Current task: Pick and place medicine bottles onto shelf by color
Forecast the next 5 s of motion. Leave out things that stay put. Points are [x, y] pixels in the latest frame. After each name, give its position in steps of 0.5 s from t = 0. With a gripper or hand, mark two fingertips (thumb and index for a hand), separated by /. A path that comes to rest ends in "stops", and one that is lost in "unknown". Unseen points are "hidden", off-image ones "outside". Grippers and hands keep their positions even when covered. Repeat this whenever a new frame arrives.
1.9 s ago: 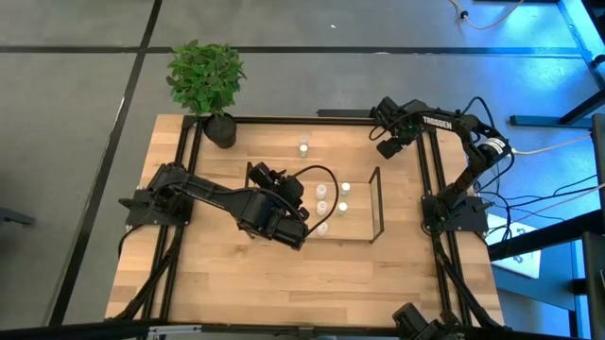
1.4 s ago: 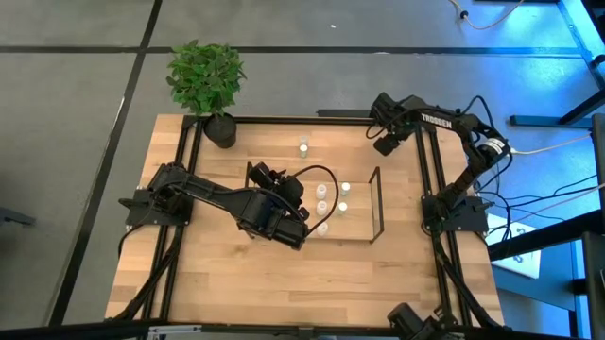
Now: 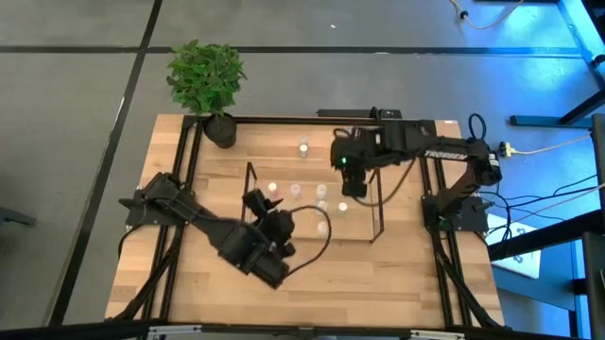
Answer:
robot's left gripper: [283, 199]/[291, 212] [275, 226]/[282, 241] [273, 231]/[280, 246] [274, 228]/[281, 243] [273, 232]/[279, 247] [271, 223]/[278, 239] [275, 210]/[283, 225] [275, 214]/[281, 229] stops
robot's right gripper: [345, 170]/[347, 160] [323, 209]/[321, 198] [314, 218]/[311, 207] [316, 224]/[312, 214] [303, 226]/[300, 216] [301, 214]/[298, 205] [302, 216]/[299, 208] [302, 216]/[299, 207] [301, 216]/[298, 207] [301, 213]/[298, 204] [302, 210]/[299, 201]

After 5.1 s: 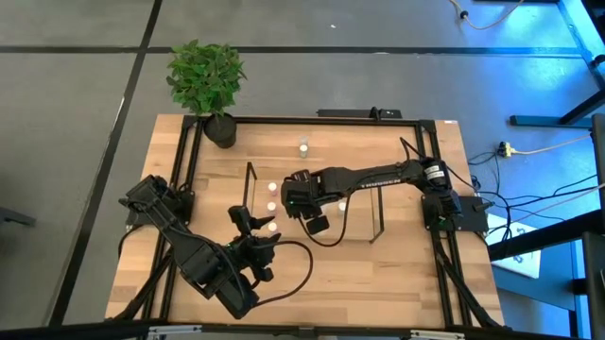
robot's right gripper: [302, 210]/[299, 201] [300, 213]/[297, 204] [299, 214]/[296, 205] [299, 215]/[296, 206] [299, 215]/[296, 203] [299, 215]/[295, 202] [302, 212]/[298, 198] [308, 196]/[306, 181] [315, 184]/[312, 168] [318, 175]/[316, 160] [330, 172]/[328, 157]

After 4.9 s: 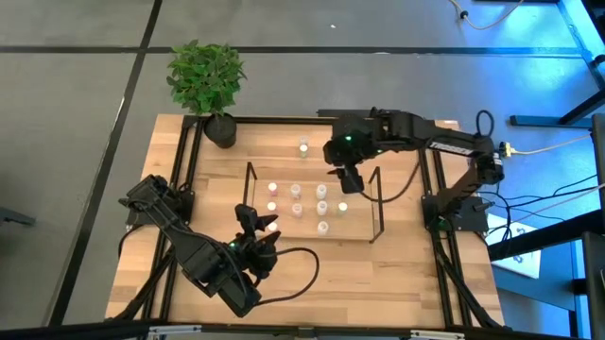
robot's left gripper: [277, 217]/[279, 231] [280, 186]/[287, 200] [271, 145]/[281, 155] [287, 123]/[298, 131] [294, 126]/[305, 132] [298, 131]/[309, 137] [299, 134]/[309, 139] stops
robot's right gripper: [327, 174]/[325, 159] [342, 166]/[339, 149] [356, 174]/[351, 158] [361, 181]/[356, 164] [370, 174]/[366, 157] stops

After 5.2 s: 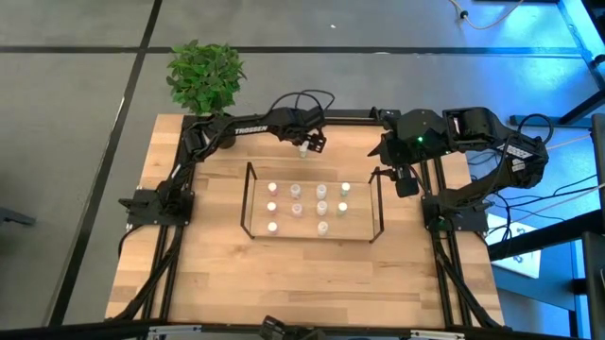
robot's left gripper: [296, 136]/[311, 142] [298, 137]/[312, 143] [296, 137]/[310, 143] [296, 137]/[310, 142] [298, 137]/[308, 141] [301, 136]/[311, 140] [302, 136]/[310, 140] [303, 137]/[309, 140] [310, 130]/[315, 135] [309, 136]/[314, 141] [304, 177]/[308, 184]
robot's right gripper: [372, 174]/[368, 157] [372, 174]/[368, 157] [372, 174]/[368, 157] [372, 174]/[368, 157] [372, 174]/[368, 157] [372, 174]/[368, 157] [372, 174]/[368, 157] [372, 174]/[368, 157] [371, 174]/[368, 157] [368, 173]/[365, 156] [377, 196]/[367, 180]

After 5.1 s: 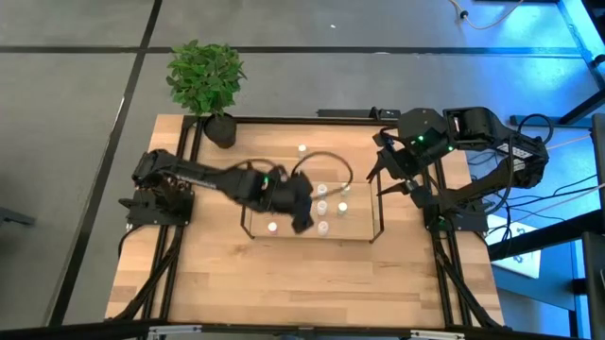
robot's left gripper: [304, 189]/[308, 197] [300, 230]/[303, 239] [299, 236]/[303, 244] [297, 233]/[301, 240] [299, 227]/[303, 234] [295, 225]/[300, 232] [298, 224]/[302, 230] [296, 219]/[304, 232] [293, 221]/[302, 236] [286, 206]/[295, 223] [278, 190]/[287, 207]

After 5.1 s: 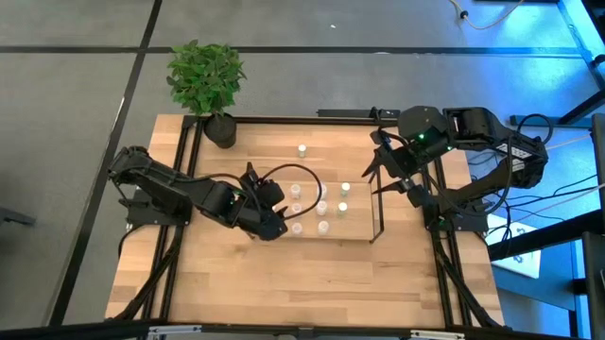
human hand: outside outside outside [332, 338]/[320, 330] [329, 336]/[318, 324] [326, 332]/[316, 317] [325, 329]/[316, 314] [325, 328]/[318, 314] [326, 328]/[318, 315] [328, 331]/[321, 318] [330, 333]/[323, 321]
robot's left gripper: [278, 189]/[287, 206] [274, 194]/[284, 211] [262, 199]/[271, 218] [261, 195]/[272, 213] [262, 189]/[273, 206] stops
robot's right gripper: [372, 194]/[362, 178] [340, 175]/[336, 159] [312, 158]/[308, 145] [305, 153]/[300, 142] [303, 151]/[299, 140] [301, 154]/[297, 143] [302, 152]/[298, 141] [303, 154]/[299, 144] stops

